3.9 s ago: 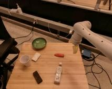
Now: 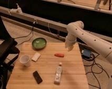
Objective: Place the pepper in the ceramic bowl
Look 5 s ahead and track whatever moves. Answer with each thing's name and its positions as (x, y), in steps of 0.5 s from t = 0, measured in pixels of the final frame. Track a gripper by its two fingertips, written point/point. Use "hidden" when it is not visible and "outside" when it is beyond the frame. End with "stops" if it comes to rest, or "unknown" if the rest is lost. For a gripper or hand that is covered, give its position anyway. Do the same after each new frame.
robot's right gripper: (70, 53)/(66, 47) (69, 53)/(64, 47) (67, 52)/(62, 48) (66, 56)/(58, 48) (67, 55)/(61, 45) (65, 53)/(62, 48) (64, 54)/(61, 49) (64, 55)/(60, 50) (65, 55)/(61, 50) (64, 56)/(60, 51) (63, 55)/(59, 51)

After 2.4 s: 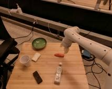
robot's right gripper: (65, 54)/(61, 48) (64, 54)/(61, 49) (64, 54)/(60, 49) (65, 55)/(61, 50) (64, 56)/(60, 51) (64, 55)/(60, 51) (62, 57)/(57, 51) (64, 57)/(58, 49) (63, 57)/(59, 51) (63, 58)/(59, 53) (62, 57)/(58, 53)

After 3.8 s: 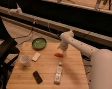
robot's right gripper: (64, 58)/(59, 50) (62, 57)/(59, 52) (62, 57)/(59, 52) (62, 57)/(58, 53) (62, 57)/(57, 49) (63, 58)/(63, 50) (62, 57)/(62, 52) (60, 56)/(60, 51) (61, 55)/(61, 52) (60, 54)/(60, 51) (60, 57)/(59, 50)

